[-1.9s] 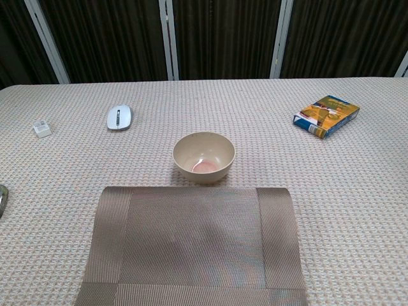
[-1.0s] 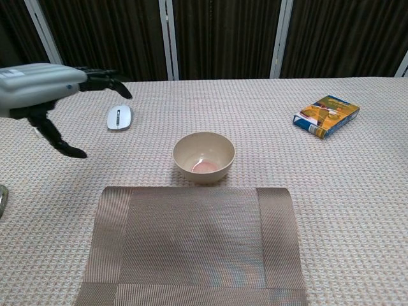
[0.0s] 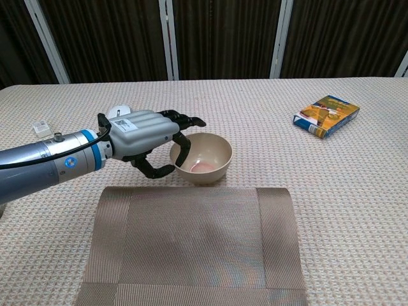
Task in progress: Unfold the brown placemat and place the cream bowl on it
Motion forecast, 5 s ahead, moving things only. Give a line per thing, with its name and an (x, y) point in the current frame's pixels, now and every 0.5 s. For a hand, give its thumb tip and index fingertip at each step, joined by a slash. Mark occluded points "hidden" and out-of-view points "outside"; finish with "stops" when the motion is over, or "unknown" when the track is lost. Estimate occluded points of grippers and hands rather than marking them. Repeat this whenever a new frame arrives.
cream bowl: (201, 158) (163, 138) (71, 118) (42, 140) (43, 136) (45, 141) stops
left robot hand: (173, 168)/(178, 166) (137, 135)/(142, 129) (45, 118)/(52, 106) (18, 149)/(40, 111) (47, 200)/(92, 142) (54, 297)/(109, 244) (48, 305)/(115, 276) (54, 305)/(115, 281) (61, 305)/(119, 280) (67, 305)/(117, 284) (71, 305)/(117, 284)

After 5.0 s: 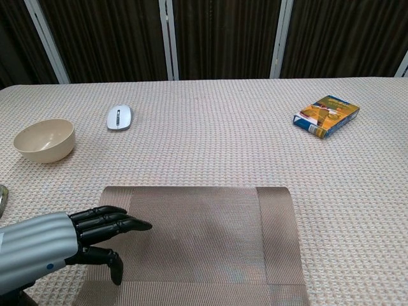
brown placemat: (194, 248) (197, 247) (197, 245) (196, 244) (194, 240) (194, 222) (188, 213) (179, 218) stops
left robot hand: (71, 305)/(117, 284) (88, 305)/(114, 291) (92, 294)/(108, 289) (94, 281)/(98, 282) (133, 198)/(137, 197) (136, 135)/(139, 133) (118, 101)/(122, 75) (88, 108)/(94, 46) outside outside outside
right robot hand: outside outside outside outside outside outside outside outside (407, 175)/(375, 117) (378, 298)/(276, 229) (342, 301)/(248, 244)

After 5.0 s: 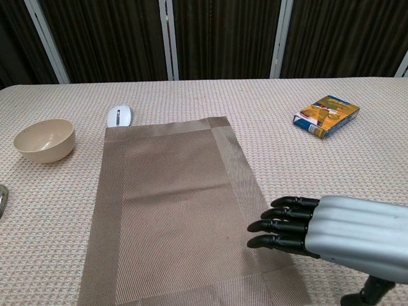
brown placemat: (179, 218) (179, 218) (179, 218) (182, 220) (202, 225) (239, 217) (269, 193) (269, 184) stops
left robot hand: outside outside outside outside outside outside outside outside outside (89, 214)/(130, 164) (112, 229)/(146, 187)
right robot hand: (342, 301)/(248, 244) (320, 305)/(227, 248) (302, 303)/(213, 245) (289, 289)/(218, 241) (279, 248)/(269, 252) (323, 205)/(315, 207) (335, 146)/(321, 145) (361, 104)/(303, 70) outside outside outside

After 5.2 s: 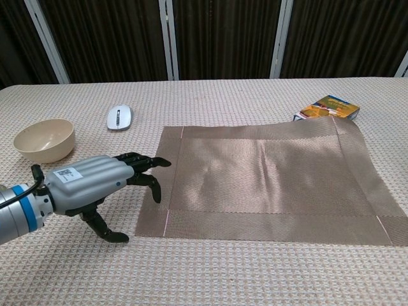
brown placemat: (268, 183) (268, 183) (267, 184) (257, 196) (222, 220) (201, 229) (200, 233) (198, 234) stops
left robot hand: (127, 239)/(157, 202) (142, 233)/(166, 206) (151, 222)/(164, 216) (141, 235)/(148, 235) (89, 257)/(96, 261) (54, 254)/(59, 259) (51, 264)/(56, 269) (33, 241)/(57, 209) (7, 175)/(47, 115) (9, 156)/(31, 129) (17, 158)/(25, 146)

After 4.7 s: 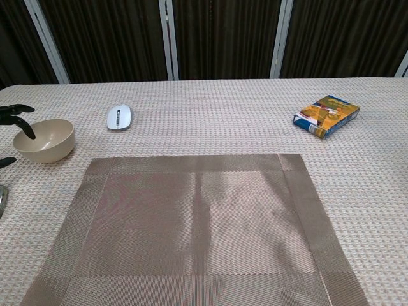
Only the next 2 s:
cream bowl: (45, 141) (39, 142) (79, 134) (143, 161) (170, 190)
left robot hand: (15, 159)/(34, 138) (18, 157)/(20, 152) (54, 150)/(56, 144) (115, 176)/(117, 170) (132, 211)/(158, 174)

